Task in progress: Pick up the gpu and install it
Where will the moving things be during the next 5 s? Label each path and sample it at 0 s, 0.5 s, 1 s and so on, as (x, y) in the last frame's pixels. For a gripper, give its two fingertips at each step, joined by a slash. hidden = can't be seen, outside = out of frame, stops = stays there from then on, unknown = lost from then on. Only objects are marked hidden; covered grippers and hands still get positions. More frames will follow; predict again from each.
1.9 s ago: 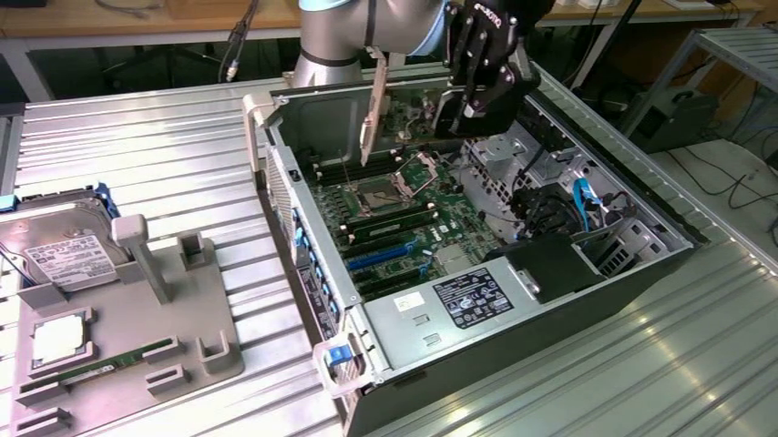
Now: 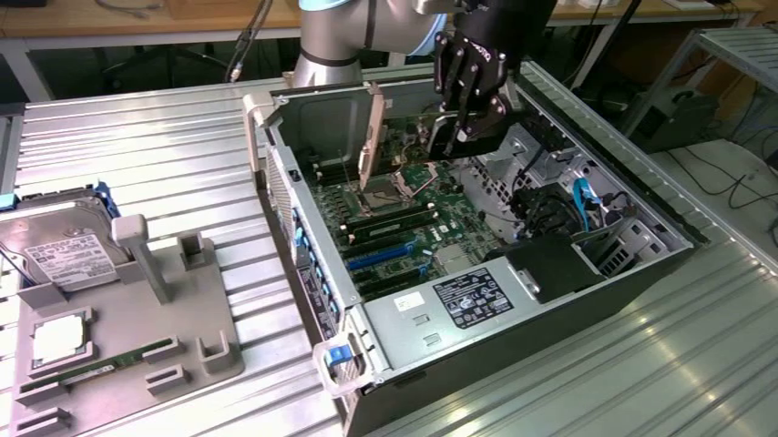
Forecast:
graphics card with metal bracket: (433, 136) (431, 140) (429, 144) (427, 148) (423, 153) (416, 161) (413, 166) (408, 172) (405, 177) (403, 181) (401, 185)
gripper: (447, 140)/(455, 151) (444, 145)/(452, 157) (442, 148)/(450, 159) (440, 150)/(449, 162) (437, 154)/(445, 165) (430, 161)/(438, 172) (426, 166)/(434, 177) (422, 170)/(430, 182) (417, 177)/(424, 188) (415, 180)/(421, 191) (414, 183)/(420, 193)

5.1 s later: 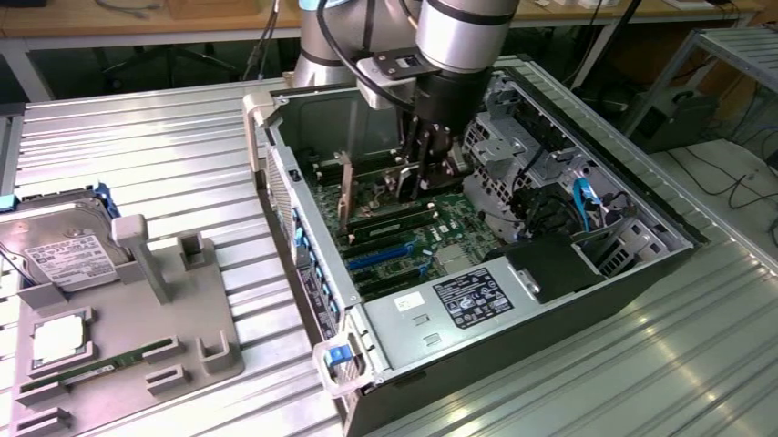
graphics card with metal bracket: (401, 186) (399, 190) (397, 195) (394, 200) (393, 203) (393, 205) (393, 207) (392, 211) (391, 217) (389, 222) (388, 228)
gripper: (413, 183)/(420, 194) (411, 188)/(418, 199) (409, 193)/(415, 204) (405, 199)/(411, 210) (404, 203)/(409, 214) (404, 205)/(410, 216) (404, 207)/(409, 218) (404, 210)/(409, 221) (401, 217)/(406, 228) (400, 220)/(405, 231) (401, 224)/(406, 236)

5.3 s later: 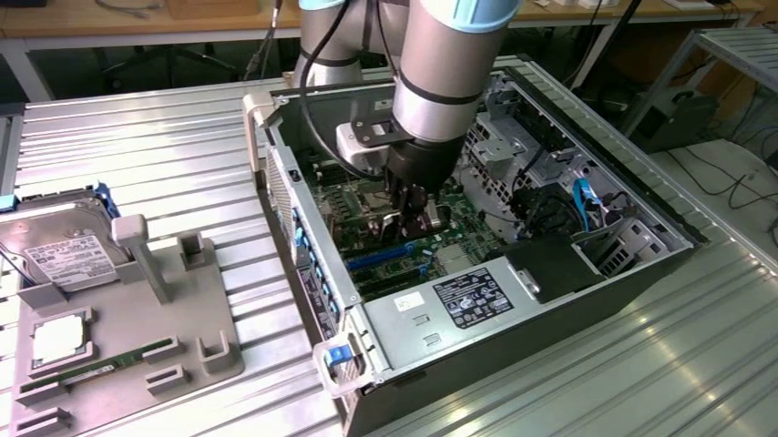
gripper: (399, 226)/(404, 238) (397, 232)/(403, 243) (398, 238)/(403, 249) (395, 239)/(400, 250) (395, 239)/(400, 250) (394, 239)/(399, 251) stops

